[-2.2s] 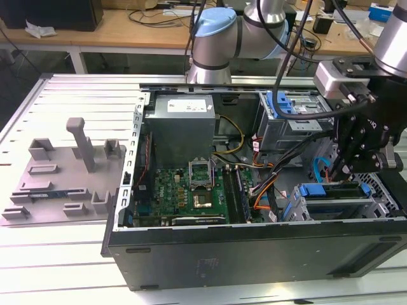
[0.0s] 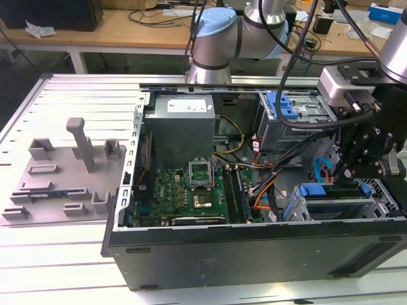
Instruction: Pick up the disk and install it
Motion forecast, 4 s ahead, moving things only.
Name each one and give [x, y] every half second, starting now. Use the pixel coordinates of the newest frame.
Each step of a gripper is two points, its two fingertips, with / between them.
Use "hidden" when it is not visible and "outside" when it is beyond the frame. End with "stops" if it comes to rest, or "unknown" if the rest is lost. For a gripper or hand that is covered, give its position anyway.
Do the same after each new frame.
gripper: [339, 176]/[341, 179] [340, 177]/[341, 180] [340, 177]/[342, 180] [340, 178]/[342, 181] [340, 179]/[342, 182] [339, 180]/[341, 183] [339, 181]/[340, 185] [338, 181]/[340, 185] [347, 163]/[353, 173]

